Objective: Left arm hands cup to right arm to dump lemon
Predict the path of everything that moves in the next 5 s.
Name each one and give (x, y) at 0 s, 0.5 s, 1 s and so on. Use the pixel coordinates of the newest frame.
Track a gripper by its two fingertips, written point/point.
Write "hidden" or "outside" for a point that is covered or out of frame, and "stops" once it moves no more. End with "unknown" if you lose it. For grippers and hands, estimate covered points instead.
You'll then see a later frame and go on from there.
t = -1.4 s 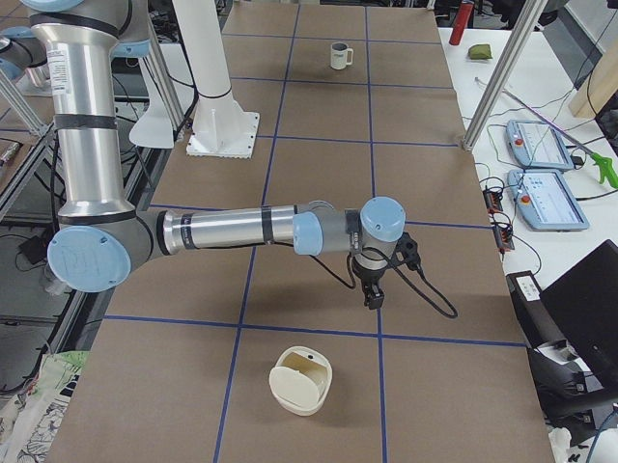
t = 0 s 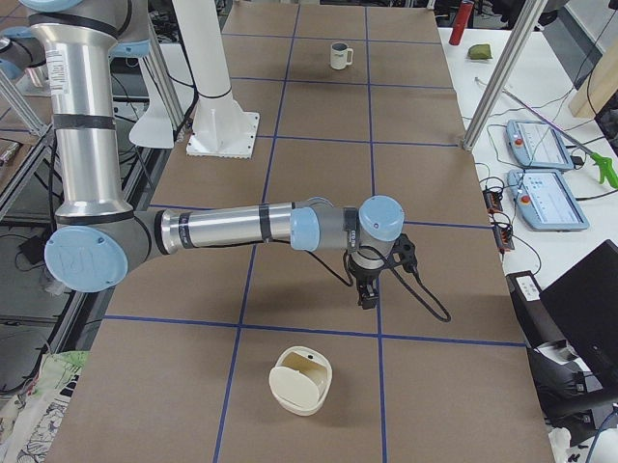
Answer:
white mug: (340, 56) (340, 56) (340, 56) (340, 56) (340, 56) (340, 56) (345, 52) (351, 46) (353, 52) (358, 71) (366, 95)
robot's left gripper: (346, 7)/(345, 14) (344, 22)/(343, 29) (339, 31)/(336, 38) (344, 31)/(337, 40) (345, 44)/(339, 51) (339, 52)/(333, 59) (339, 57)/(337, 59) (348, 45)/(348, 46) (349, 56)/(349, 57) (353, 82)/(353, 82) (358, 92)/(358, 92)
robot's right gripper: (352, 272)/(361, 304) (340, 285)/(352, 316) (332, 290)/(344, 321) (332, 293)/(344, 324) (334, 293)/(346, 324) (334, 293)/(347, 324) (335, 292)/(347, 323) (336, 290)/(349, 321) (357, 262)/(372, 291) (385, 204)/(399, 228) (378, 154)/(392, 174)

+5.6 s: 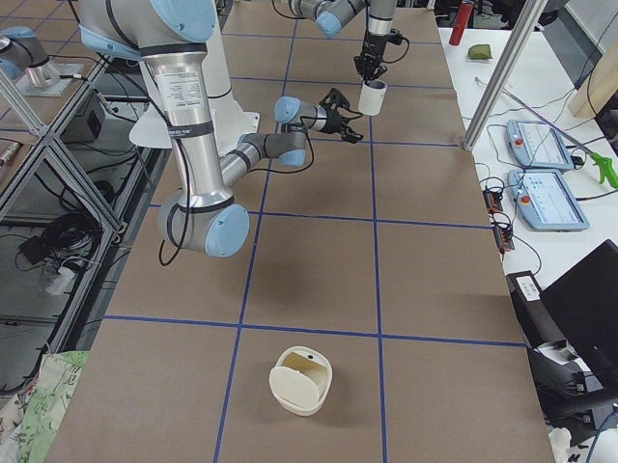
white mug: (372, 97) (372, 97) (369, 98) (365, 101) (361, 103) (359, 104) (356, 104) (356, 104) (358, 115) (361, 129) (363, 153)
robot's left gripper: (362, 93)/(362, 93) (361, 93)/(362, 93) (357, 96)/(358, 97) (354, 98)/(355, 99) (351, 99)/(352, 99) (347, 100)/(348, 100) (345, 101)/(346, 102) (345, 101)/(346, 102) (343, 85)/(354, 90) (352, 62)/(370, 67) (354, 63)/(372, 68)
robot's right gripper: (348, 122)/(360, 136) (341, 114)/(354, 128) (346, 109)/(358, 123) (348, 104)/(360, 119) (350, 105)/(361, 119) (351, 105)/(362, 119) (351, 106)/(362, 120) (352, 107)/(362, 120) (352, 107)/(362, 120) (356, 118)/(365, 131) (364, 162)/(373, 177)

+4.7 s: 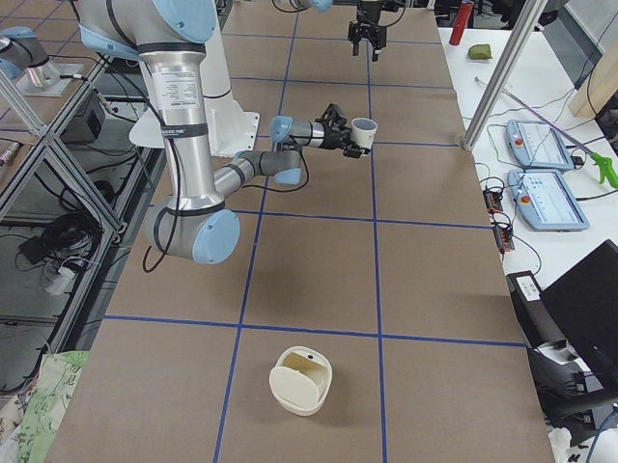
white mug: (362, 135) (365, 170) (367, 205) (358, 238) (349, 272) (337, 299) (321, 317) (309, 331) (306, 338) (308, 342) (317, 333)
robot's left gripper: (353, 61)/(371, 66) (355, 64)/(373, 69) (356, 66)/(373, 71) (356, 69)/(373, 74) (355, 70)/(371, 77) (355, 71)/(371, 77) (356, 70)/(372, 76) (360, 68)/(376, 73) (366, 63)/(381, 68) (371, 57)/(386, 61) (372, 55)/(387, 59)
robot's right gripper: (360, 136)/(369, 150) (365, 181)/(373, 199) (367, 201)/(371, 225) (358, 237)/(358, 266) (352, 268)/(346, 299) (338, 290)/(327, 315) (331, 306)/(318, 321) (325, 321)/(312, 326) (319, 333)/(307, 327) (323, 339)/(314, 325) (328, 339)/(320, 321)

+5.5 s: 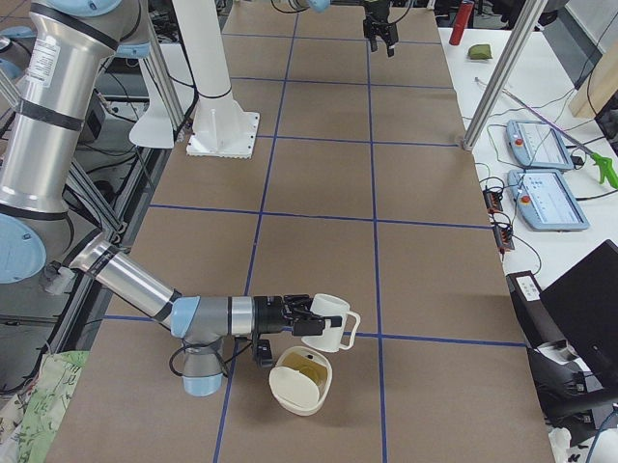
white mug: (327, 323) (366, 289) (396, 250) (402, 198) (408, 147) (392, 129) (375, 112) (365, 100) stops
robot's left gripper: (372, 56)/(387, 60) (371, 58)/(386, 63) (371, 60)/(386, 65) (372, 63)/(387, 68) (373, 66)/(388, 71) (370, 70)/(384, 75) (364, 71)/(379, 79) (356, 73)/(369, 81) (352, 77)/(364, 86) (350, 81)/(360, 89) (351, 85)/(357, 89)
robot's right gripper: (343, 320)/(333, 305) (383, 284)/(367, 281) (416, 235)/(399, 253) (425, 190)/(419, 217) (409, 144)/(408, 166) (386, 119)/(387, 135) (371, 105)/(371, 119) (367, 103)/(367, 117) (367, 99)/(367, 113) stops

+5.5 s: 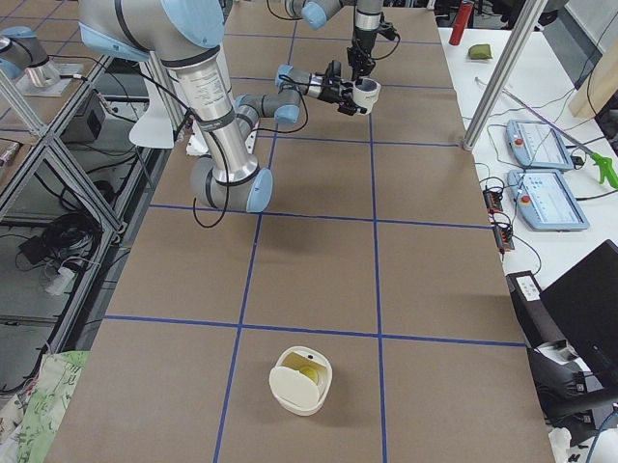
white mug: (364, 95) (364, 95) (365, 89) (366, 82) (367, 75) (364, 65) (360, 54) (353, 47) (339, 46) stops
robot's left gripper: (352, 85)/(356, 89) (353, 86)/(353, 87) (353, 85)/(353, 85) (354, 78)/(355, 78) (358, 67)/(358, 67) (353, 54)/(353, 54) (355, 45)/(355, 45) (348, 42)/(348, 42) (336, 42)/(336, 42) stops
robot's right gripper: (366, 97)/(367, 112) (366, 97)/(367, 112) (364, 99)/(365, 115) (362, 108)/(362, 123) (365, 119)/(366, 134) (381, 136)/(386, 152) (398, 154)/(407, 171) (396, 190)/(409, 212) (386, 217)/(400, 239) (377, 223)/(391, 246) (375, 224)/(388, 247)

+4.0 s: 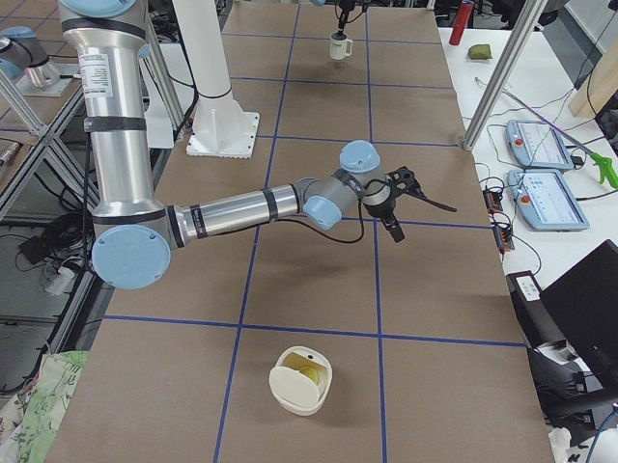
robot's left gripper: (336, 42)/(336, 42) (335, 43)/(335, 43) (336, 42)/(335, 45) (344, 33)/(341, 41) (354, 18)/(352, 26) (356, 7)/(354, 14) outside/(359, 7) stops
robot's right gripper: (385, 217)/(399, 239) (377, 223)/(391, 246) (375, 223)/(388, 247) (372, 216)/(384, 241) (371, 236)/(383, 262) (356, 262)/(365, 293) (351, 267)/(359, 299) (360, 259)/(363, 290) (364, 254)/(367, 286) (368, 247)/(372, 278) (368, 244)/(372, 275)

